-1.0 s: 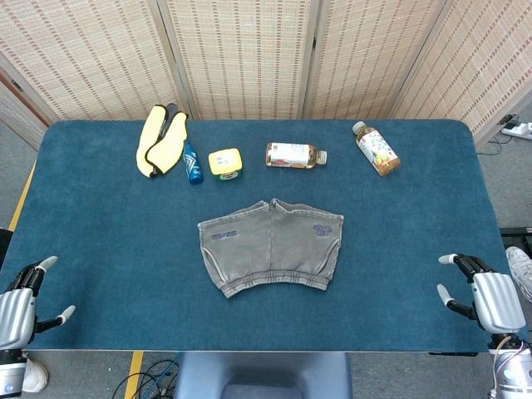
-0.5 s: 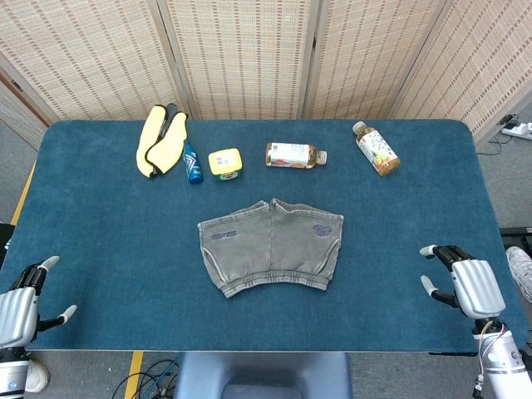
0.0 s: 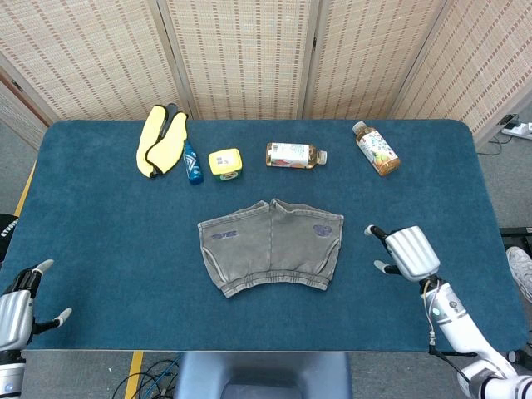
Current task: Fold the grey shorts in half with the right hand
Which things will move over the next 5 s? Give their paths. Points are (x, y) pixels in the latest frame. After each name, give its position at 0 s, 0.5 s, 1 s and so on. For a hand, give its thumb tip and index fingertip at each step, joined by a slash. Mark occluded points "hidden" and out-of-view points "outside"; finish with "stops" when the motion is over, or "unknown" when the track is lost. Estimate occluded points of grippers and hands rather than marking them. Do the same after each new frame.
grey shorts: (271, 246) (271, 246) (271, 246) (271, 246) (284, 248) (317, 254) (310, 255) (294, 255) (288, 255) (286, 255) (283, 257)
left robot hand: (71, 310)/(52, 261) (67, 312)/(48, 263) (66, 313)/(47, 265) (65, 314)/(46, 266) (65, 312)/(47, 264) (73, 310)/(55, 261) (64, 313)/(44, 265) (58, 317)/(37, 268) stops
right robot hand: (375, 263)/(366, 232) (349, 266)/(334, 240) (341, 260)/(327, 235) (335, 257)/(322, 236) (351, 259)/(337, 240) (386, 265)/(372, 244) (351, 260)/(335, 239) (308, 260)/(289, 241) (282, 269)/(262, 252) (274, 270)/(251, 247) (295, 258)/(268, 219)

